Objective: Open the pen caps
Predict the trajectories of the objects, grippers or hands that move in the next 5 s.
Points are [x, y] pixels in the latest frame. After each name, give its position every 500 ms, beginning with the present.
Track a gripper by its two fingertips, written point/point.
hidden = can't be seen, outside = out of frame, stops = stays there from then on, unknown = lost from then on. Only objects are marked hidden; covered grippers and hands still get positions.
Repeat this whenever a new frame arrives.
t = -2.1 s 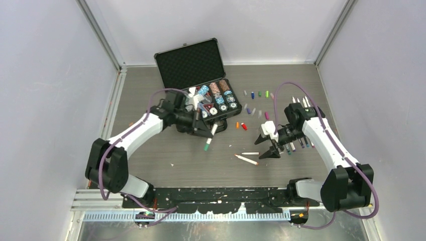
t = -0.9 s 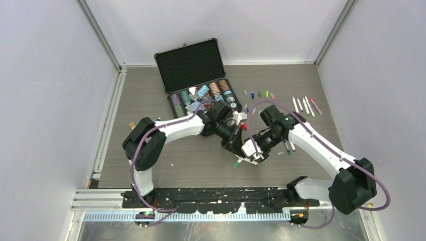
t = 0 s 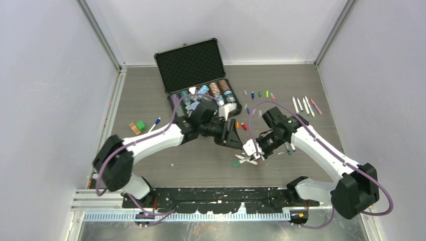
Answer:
white marker body with green tip: [247, 159] [243, 147] [240, 141] [238, 139] [236, 138] [238, 140] [242, 142] [247, 143] [256, 141] [261, 142] [261, 146]
green marker cap: [236, 164] [233, 145] [230, 135] [229, 133] [227, 132] hidden hidden hidden hidden hidden hidden
robot's left gripper: [237, 147]/[243, 147] [224, 136]/[233, 136] [229, 130]/[233, 128] [230, 129]/[231, 128] [227, 129]/[228, 128] [200, 117]/[200, 116] [200, 122]/[201, 121] [203, 129]/[204, 128] [205, 132]/[206, 132] [211, 137]/[212, 137] [218, 139]/[219, 138]
robot's right gripper: [249, 158]/[248, 156] [246, 151]/[246, 149] [242, 145]/[242, 143] [240, 143]/[241, 141] [239, 143]/[239, 141] [239, 145]/[239, 143] [245, 149]/[245, 147] [252, 147]/[253, 145] [262, 146]/[263, 144] [266, 146]/[268, 145] [264, 154]/[266, 151]

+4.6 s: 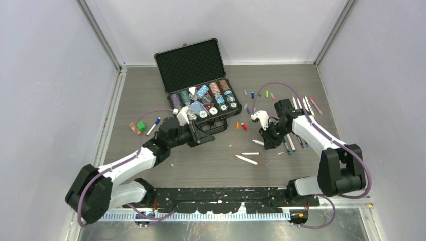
white marker body with green tip: [262, 142] [261, 146] [261, 150] [261, 153] stops
robot's left gripper: [212, 138]/[213, 137] [219, 139]/[220, 139] [229, 137]/[231, 137] [247, 134]/[249, 134] [254, 129]/[256, 129] [251, 127]/[256, 127] [246, 124]/[251, 124] [191, 114]/[209, 116] [152, 114]/[171, 116] [153, 121]/[162, 122] [154, 123]/[160, 123]
robot's right gripper: [266, 147]/[267, 146] [264, 154]/[266, 151] [264, 151]/[267, 148] [279, 137]/[283, 134] [280, 136]/[285, 133] [280, 136]/[284, 133] [279, 136]/[283, 133] [276, 136]/[280, 133] [274, 136]/[277, 133] stops

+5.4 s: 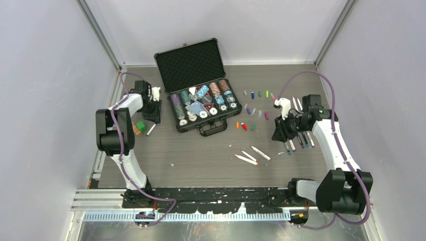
white marker body with blue tip: [152, 128] [159, 130] [193, 133] [226, 137] [242, 135] [245, 134] [246, 134] [248, 134] [248, 137] [253, 142] [269, 147]
blue marker cap: hidden [161, 120] [192, 123] [223, 125] [237, 122] [240, 120] [241, 120] [241, 119] [220, 102] [207, 92] [219, 115]
robot's left gripper: [156, 121]/[160, 121] [157, 119]/[157, 119] [178, 114]/[179, 114] [226, 129]/[227, 129] [238, 119]/[238, 120] [242, 121]/[242, 121] [240, 118]/[243, 117] [242, 118]/[244, 118] [234, 112]/[235, 111] [201, 88]/[202, 87] [216, 112]/[217, 111]
robot's right gripper: [273, 138]/[276, 135] [271, 139]/[274, 136] [255, 140]/[256, 136] [244, 140]/[244, 138] [243, 137]/[245, 135] [244, 134]/[245, 134] [244, 132]/[244, 132] [245, 134]/[245, 134] [245, 128]/[245, 128] [251, 144]/[251, 144] [271, 148]/[272, 147]

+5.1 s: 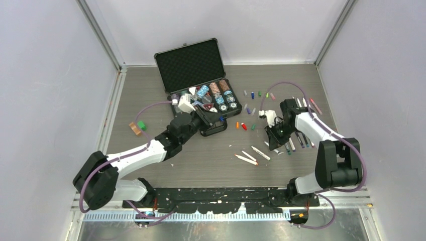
blue marker cap: [222, 119] [231, 132] [245, 134] [258, 132] stops
robot's left gripper: [218, 114]/[219, 113] [228, 127]/[230, 127] [241, 132]/[242, 132] [258, 127]/[260, 127] [261, 128]/[263, 128] [258, 128]/[263, 128] [248, 128]/[256, 129] [174, 103]/[192, 102] [153, 103]/[172, 103] [149, 103]/[168, 104] [148, 106]/[167, 106]
robot's right gripper: [271, 149]/[272, 148] [267, 151]/[270, 149] [274, 137]/[278, 135] [286, 132]/[291, 131] [286, 133]/[291, 131] [286, 133]/[291, 131] [286, 133]/[293, 131] [287, 107]/[303, 106] [294, 85]/[312, 84] stops

